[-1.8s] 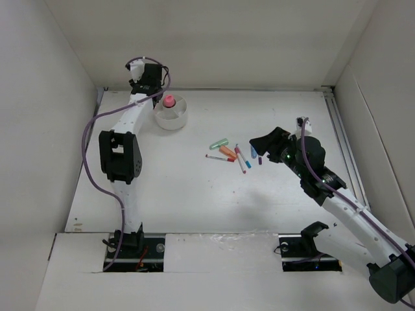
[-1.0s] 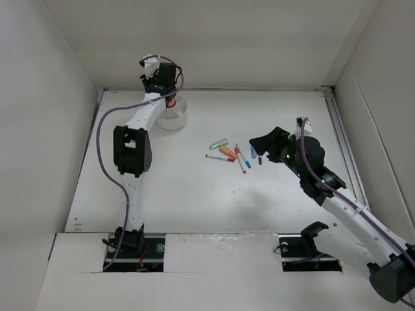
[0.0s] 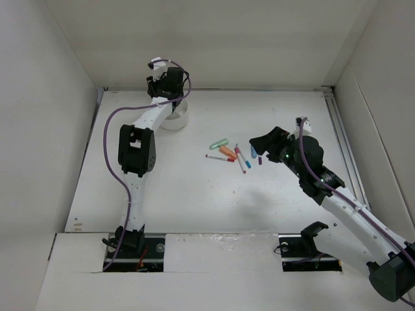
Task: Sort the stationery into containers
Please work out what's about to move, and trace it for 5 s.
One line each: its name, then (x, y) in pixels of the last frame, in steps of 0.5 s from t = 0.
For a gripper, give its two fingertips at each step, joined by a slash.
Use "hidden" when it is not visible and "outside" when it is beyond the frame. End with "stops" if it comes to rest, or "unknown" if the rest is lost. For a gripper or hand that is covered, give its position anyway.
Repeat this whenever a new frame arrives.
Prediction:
green highlighter: (219, 144) (219, 144) (219, 144) (219, 144) (219, 144) hidden hidden (219, 144) (216, 140) (213, 135) (209, 128)
left gripper: (162, 106)/(168, 105) (161, 106)/(167, 106) (158, 107)/(168, 105) (157, 104)/(166, 104) (205, 123)/(214, 127) (213, 139)/(222, 144) (218, 138)/(227, 146) (218, 139)/(224, 145) (216, 135)/(221, 140) (212, 130)/(218, 133) (199, 119)/(205, 121)
right gripper: (250, 141)/(252, 140) (250, 141)/(252, 140) (249, 141)/(251, 140) (248, 142)/(250, 141) (257, 141)/(259, 140) (257, 139)/(259, 138) (257, 138)/(259, 137) (262, 134)/(265, 133) (260, 135)/(263, 133) (258, 136)/(261, 134) (257, 136)/(260, 135)

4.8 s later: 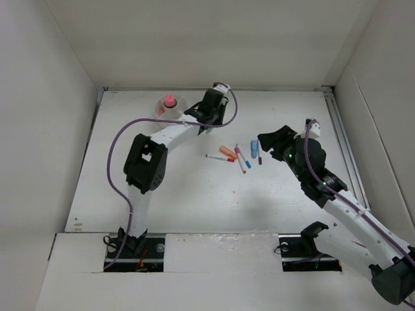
green highlighter: (209, 128) hidden hidden hidden hidden hidden hidden (160, 106) stops
left gripper: (208, 122)/(214, 126) (183, 112)/(189, 114) (158, 101)/(164, 103) (152, 101)/(158, 101) (155, 104)/(160, 104) (154, 105)/(162, 104) (171, 95)/(180, 96) (213, 116)/(222, 119) (244, 146)/(254, 149) (249, 148)/(259, 150) (250, 148)/(258, 149)
right gripper: (257, 136)/(260, 135) (256, 137)/(259, 135) (255, 137)/(257, 136) (255, 137)/(257, 136) (255, 137)/(257, 135) (255, 137)/(257, 135) (258, 138)/(260, 137) (266, 138)/(269, 136) (277, 134)/(279, 133) stops

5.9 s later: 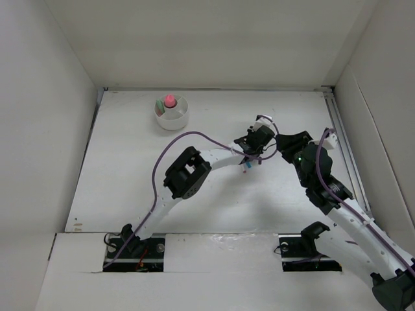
red-capped marker: hidden hidden hidden (220, 158) (220, 158) (220, 158) (220, 158) (220, 158) (220, 158) (219, 166) (219, 177)
left gripper: (251, 146)/(257, 147) (231, 132)/(237, 134) (207, 117)/(214, 118) (184, 102)/(190, 103) (180, 103)/(187, 104) (179, 106)/(186, 106) (183, 111)/(191, 112) (201, 126)/(210, 128) (219, 140)/(228, 144) (216, 153)/(225, 156) (215, 156)/(225, 158)
right gripper: (276, 136)/(278, 135) (273, 136)/(275, 135) (270, 136)/(273, 135) (268, 137)/(270, 135) (267, 136)/(270, 135) (267, 136)/(269, 135) (267, 136)/(269, 135) (268, 137)/(270, 136) (269, 138)/(271, 137) (266, 139)/(268, 137) (262, 139)/(265, 137)

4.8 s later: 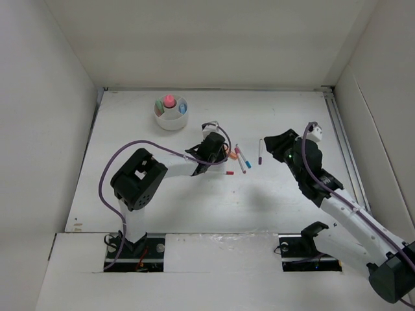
red-capped marker: (219, 172) (219, 184) stops
left gripper: (214, 157)/(223, 161) (217, 154)/(227, 156) (221, 151)/(230, 151) (226, 148)/(233, 146) (226, 146)/(233, 146) (224, 144)/(231, 145) (197, 115)/(203, 116) (180, 99)/(186, 99) (181, 103)/(187, 103) stops

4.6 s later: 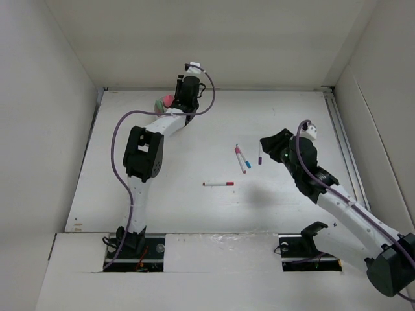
red-capped marker: (219, 184) (219, 184) (219, 184) (219, 184) (219, 184) (219, 184) (219, 185) (219, 186) (215, 175) (201, 144) (186, 119)
left gripper: (180, 105)/(187, 106) (179, 105)/(187, 106) (177, 106)/(187, 107) (184, 82)/(192, 84) (169, 137)/(172, 137) (159, 153)/(161, 153) (159, 154)/(162, 154) (159, 154)/(162, 154) (162, 155)/(165, 155) stops
right gripper: (260, 140)/(262, 138) (260, 140)/(262, 139) (260, 141)/(262, 139) (251, 145)/(253, 143) (218, 168)/(223, 164) (200, 193)/(209, 187) (202, 191)/(209, 185) (207, 187)/(211, 183) (204, 171)/(207, 168) (195, 134)/(199, 133) (184, 107)/(188, 107)

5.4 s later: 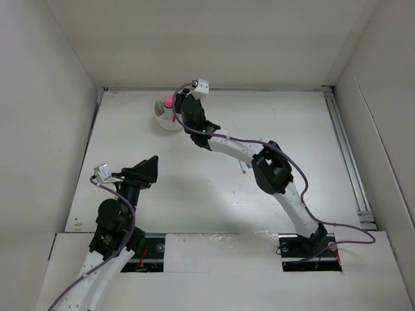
purple-capped marker: (260, 152) (260, 152) (260, 152) hidden (260, 152) (260, 152) (261, 152) (260, 151) (222, 128) (189, 110) (175, 108)
left gripper: (155, 157)/(158, 157) (158, 156)/(161, 157) (159, 157)/(162, 157) (160, 157)/(163, 157) (168, 159)/(172, 159) (169, 159)/(172, 159) (170, 159)/(173, 160) (171, 159)/(174, 160) (170, 159)/(173, 160) (169, 159)/(172, 159) (166, 159)/(169, 159)
right gripper: (174, 101)/(178, 101) (177, 106)/(181, 108) (179, 111)/(183, 115) (187, 106)/(191, 110) (266, 124)/(272, 127) (258, 131)/(272, 138) (259, 140)/(267, 143) (260, 141)/(264, 143) (222, 114)/(225, 116) (188, 95)/(192, 97) (176, 98)/(180, 99)

